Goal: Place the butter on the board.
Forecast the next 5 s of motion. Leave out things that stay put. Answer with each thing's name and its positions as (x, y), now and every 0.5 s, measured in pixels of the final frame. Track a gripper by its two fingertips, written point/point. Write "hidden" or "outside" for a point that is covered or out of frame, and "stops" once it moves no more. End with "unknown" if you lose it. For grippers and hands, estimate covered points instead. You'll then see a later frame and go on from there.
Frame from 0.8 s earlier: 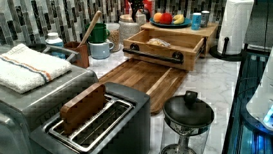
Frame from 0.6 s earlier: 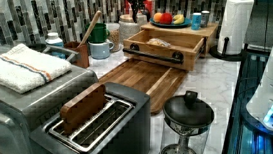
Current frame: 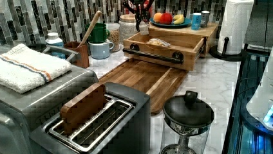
stick of butter: (144, 28) (147, 39) (146, 51) (140, 60) (136, 66) (136, 73) (136, 82) (145, 88) (143, 91) stops
black robot gripper: (139, 31)/(149, 30) (142, 41)/(154, 40) (141, 50)/(153, 51) (135, 59)/(146, 61) (132, 67)/(142, 69) (131, 74)/(141, 76) (131, 83)/(141, 86) (139, 89)/(152, 93) (134, 91)/(157, 98) (133, 91)/(157, 98) (131, 91)/(154, 98)

